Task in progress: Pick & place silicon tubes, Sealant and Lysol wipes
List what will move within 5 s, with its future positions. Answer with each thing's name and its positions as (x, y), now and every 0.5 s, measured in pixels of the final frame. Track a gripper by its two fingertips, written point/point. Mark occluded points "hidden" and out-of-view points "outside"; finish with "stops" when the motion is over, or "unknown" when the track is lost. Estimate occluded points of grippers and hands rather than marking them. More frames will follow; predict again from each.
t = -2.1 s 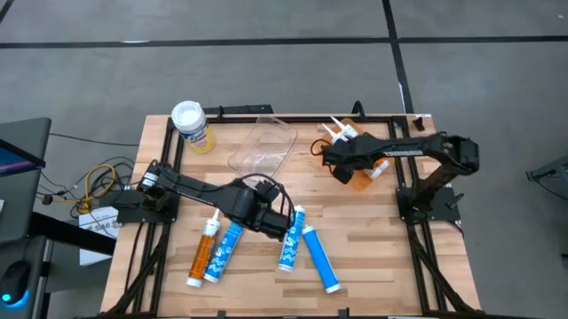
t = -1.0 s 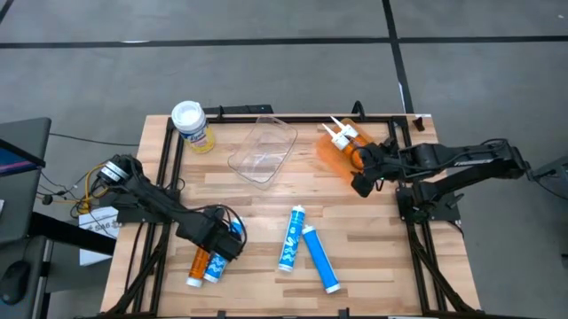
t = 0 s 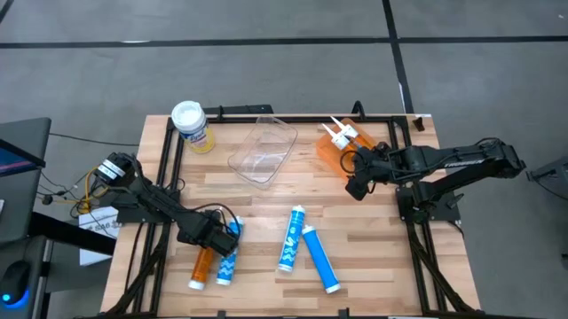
orange sealant tube with white nozzle: (205, 253) (199, 247) (224, 223) (264, 175) (294, 161) (301, 161) (305, 161) (305, 159) (306, 158) (308, 156) (315, 145)
robot's left gripper: (201, 242)/(215, 245) (195, 236)/(206, 239) (223, 209)/(235, 211) (267, 162)/(277, 166) (295, 150)/(305, 155) (303, 147)/(312, 152) (310, 146)/(318, 151) (310, 145)/(318, 150) (309, 145)/(318, 152) (310, 150)/(320, 157) (297, 153)/(312, 164)
robot's right gripper: (347, 177)/(360, 160) (347, 177)/(360, 160) (341, 190)/(348, 172) (319, 200)/(319, 181) (314, 194)/(313, 174) (311, 179)/(311, 161) (309, 177)/(310, 159) (299, 182)/(299, 165) (299, 177)/(299, 168) (302, 171)/(304, 161) (309, 161)/(313, 153)

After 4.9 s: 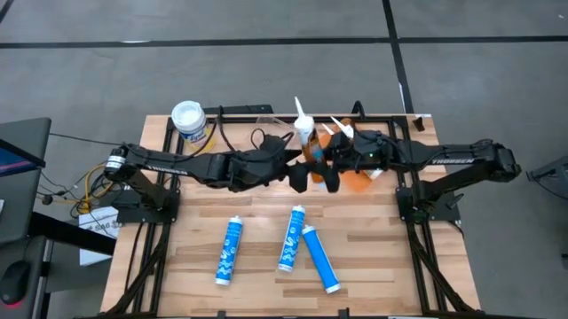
orange sealant tube with white nozzle: (311, 145) (328, 145) (339, 150) (343, 157) (346, 158) (349, 158) stops
robot's left gripper: (303, 150)/(317, 160) (267, 165)/(285, 173) (258, 168)/(276, 176) (258, 171)/(276, 180) (258, 171)/(277, 179) (258, 171)/(277, 179) (258, 171)/(277, 180) (257, 173)/(275, 182) (239, 188)/(257, 200) (221, 197)/(238, 212) (220, 203)/(235, 221)
robot's right gripper: (304, 164)/(308, 155) (335, 153)/(342, 145) (342, 158)/(348, 150) (346, 167)/(352, 159) (348, 167)/(355, 157) (355, 169)/(362, 158) (355, 167)/(362, 156) (355, 158)/(365, 148) (343, 202)/(349, 191) (333, 261)/(336, 250) (319, 282)/(319, 272)

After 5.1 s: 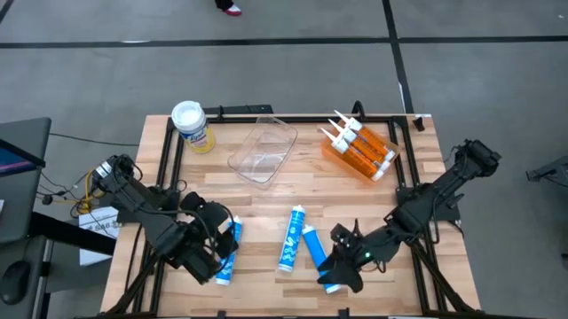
robot's left gripper: (219, 203)/(234, 221) (204, 192)/(218, 208) (201, 202)/(214, 216) (201, 202)/(214, 216) (202, 202)/(214, 216) (202, 203)/(215, 218) (203, 204)/(215, 218) (203, 205)/(215, 220) (203, 206)/(215, 220) (205, 208)/(217, 223) (209, 212)/(219, 228)
robot's right gripper: (318, 283)/(318, 272) (319, 271)/(328, 258) (309, 257)/(321, 247) (311, 255)/(323, 245) (311, 252)/(324, 243) (314, 256)/(327, 247) (316, 265)/(329, 257) (319, 270)/(331, 262) (318, 268)/(330, 260) stops

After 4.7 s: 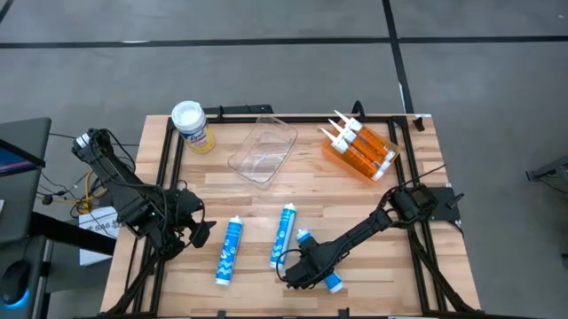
blue silicone tube: (319, 261) (326, 251) (315, 234) (283, 201) (267, 188) (265, 184) (263, 180) (263, 178) (262, 176) (259, 168) (254, 148)
robot's left gripper: (205, 208)/(217, 223) (213, 215)/(221, 233) (230, 218)/(235, 238) (252, 196)/(253, 217) (254, 164)/(258, 177) (263, 166)/(267, 178) (269, 166)/(274, 175) (269, 164)/(272, 170) (267, 161)/(272, 167) (261, 152)/(267, 158) (256, 139)/(266, 145)
robot's right gripper: (319, 266)/(330, 259) (325, 259)/(335, 252) (313, 246)/(325, 240) (270, 209)/(278, 200) (262, 211)/(266, 201) (260, 206)/(264, 196) (258, 197)/(262, 189) (259, 198)/(263, 188) (265, 202)/(270, 191) (276, 205)/(281, 193) (305, 194)/(312, 181)

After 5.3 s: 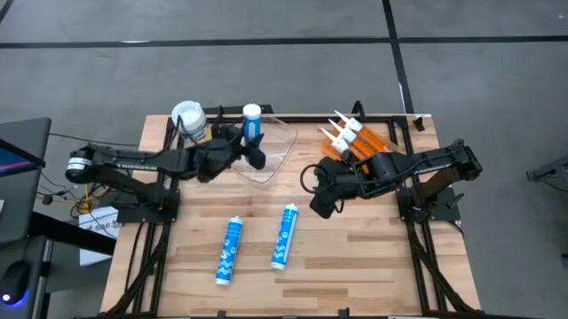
blue silicone tube: (252, 135) (264, 136) (258, 151) (257, 154) stops
robot's left gripper: (253, 125)/(263, 132) (265, 129)/(274, 136) (259, 142)/(267, 149) (256, 147)/(264, 154) (255, 148)/(265, 157) (259, 132)/(271, 142) (237, 173)/(249, 186) (225, 209)/(238, 222) (222, 228)/(236, 238) (224, 239)/(239, 245) (226, 248)/(240, 254)
robot's right gripper: (314, 188)/(322, 175) (316, 185)/(325, 173) (316, 187)/(325, 175) (318, 187)/(327, 175) (318, 187)/(327, 175) (318, 186)/(327, 174) (325, 168)/(336, 155) (351, 161)/(362, 148) (354, 182)/(361, 169) (343, 186)/(349, 173) (340, 185)/(345, 172)

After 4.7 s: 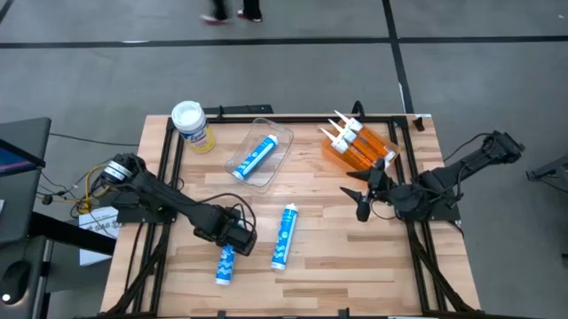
blue silicone tube: (229, 251) (231, 252) (235, 231) (255, 163) (265, 146) (266, 164) stops
robot's left gripper: (222, 240)/(237, 246) (226, 250)/(238, 255) (232, 235)/(243, 241) (258, 142)/(269, 147) (265, 149)/(273, 156) (263, 163)/(270, 170) (262, 159)/(274, 171) (270, 164)/(285, 174) (281, 205)/(299, 214) (280, 219)/(297, 228) (278, 232)/(291, 239)

